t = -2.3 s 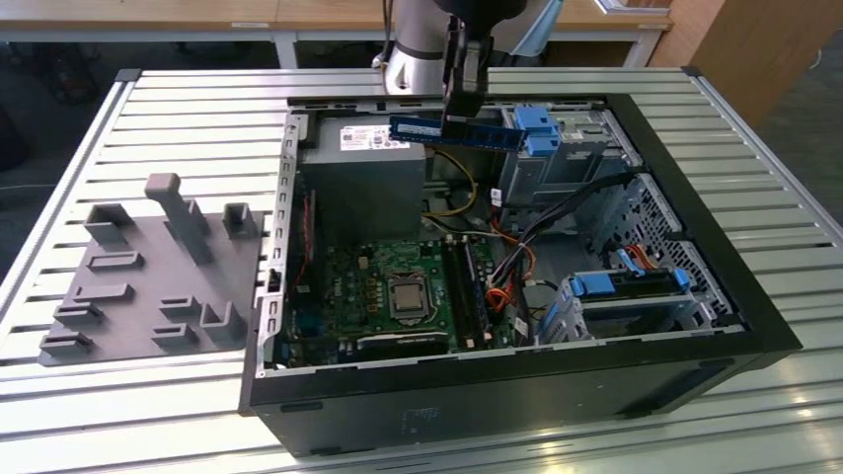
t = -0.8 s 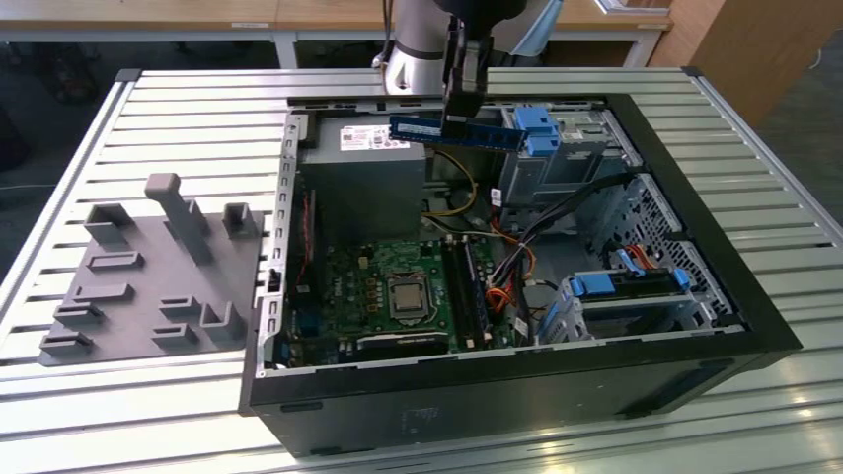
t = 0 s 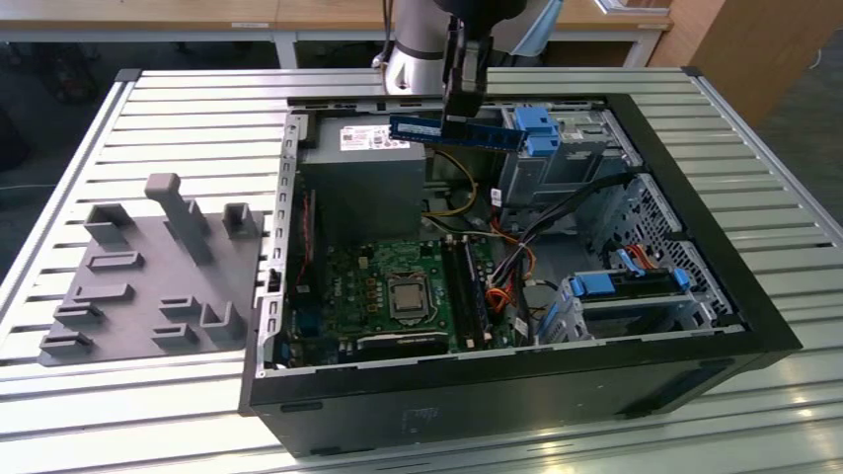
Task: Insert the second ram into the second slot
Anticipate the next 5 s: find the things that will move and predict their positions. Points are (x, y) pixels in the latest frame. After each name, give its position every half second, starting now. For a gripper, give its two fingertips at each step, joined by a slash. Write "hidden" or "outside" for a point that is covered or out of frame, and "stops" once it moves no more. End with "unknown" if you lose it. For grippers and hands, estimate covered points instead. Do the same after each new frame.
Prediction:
blue RAM stick: (457, 134) (457, 134) (457, 134) (458, 135) (459, 136) (460, 142) (461, 148) stops
gripper: (454, 132)/(454, 135) (454, 132)/(454, 135) (454, 132)/(454, 135) (454, 132)/(454, 135) (455, 135)/(455, 138) (457, 142)/(456, 145) (458, 147)/(458, 149) stops

